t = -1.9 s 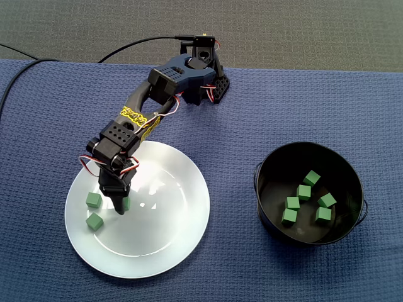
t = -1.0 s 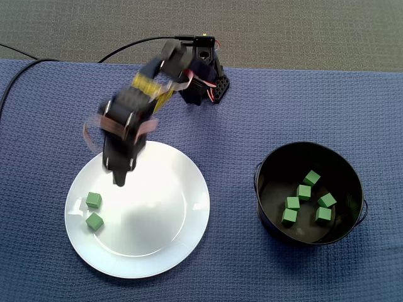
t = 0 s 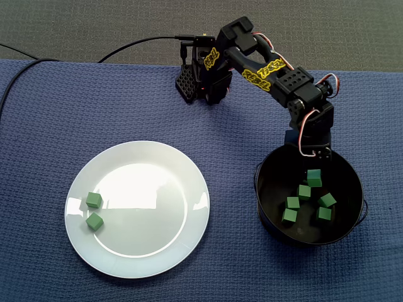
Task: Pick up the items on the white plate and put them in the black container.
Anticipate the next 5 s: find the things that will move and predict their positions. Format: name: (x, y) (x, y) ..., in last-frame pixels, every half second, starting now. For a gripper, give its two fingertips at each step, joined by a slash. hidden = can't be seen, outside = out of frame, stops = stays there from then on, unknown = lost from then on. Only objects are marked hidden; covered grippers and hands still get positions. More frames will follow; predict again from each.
green cube: (314, 178) (311, 202) (310, 207) stops
green cube: (94, 200) (94, 200) (94, 200) (94, 200) (94, 200) (93, 200) (90, 198) (113, 184) (171, 148) (292, 147) (298, 185)
gripper: (308, 179)/(310, 179) (258, 159)/(284, 160) (105, 161)/(127, 172) (60, 177)/(81, 189) (72, 195)/(91, 208) (78, 199)/(94, 210) (79, 199)/(81, 201) (82, 192)/(84, 193) (147, 151)/(149, 152) (280, 149)/(283, 149) (294, 189)/(296, 189)

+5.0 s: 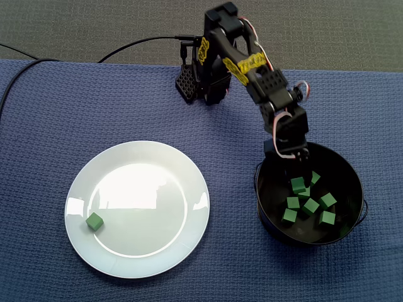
green cube: (298, 185) (295, 179) (294, 176) stops
green cube: (94, 221) (94, 221) (94, 221) (94, 221) (94, 221) (96, 222) (114, 199) (136, 169) (158, 140) (245, 165) (309, 193)
gripper: (294, 189)/(296, 189) (262, 171)/(294, 177) (79, 153)/(88, 176) (52, 195)/(66, 219) (65, 217)/(81, 236) (85, 221)/(102, 238) (85, 222)/(95, 231) (85, 219)/(87, 221) (116, 150)/(117, 150) (304, 152)/(306, 152) (299, 194)/(301, 195)

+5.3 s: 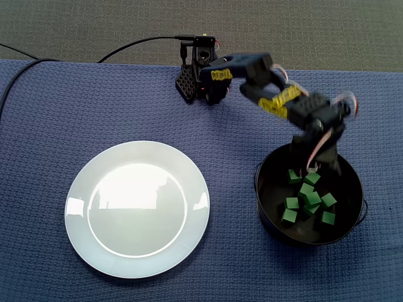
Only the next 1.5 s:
gripper: (298, 177)/(321, 186) (209, 136)/(234, 138) (193, 158)/(213, 160) (199, 133)/(217, 136)

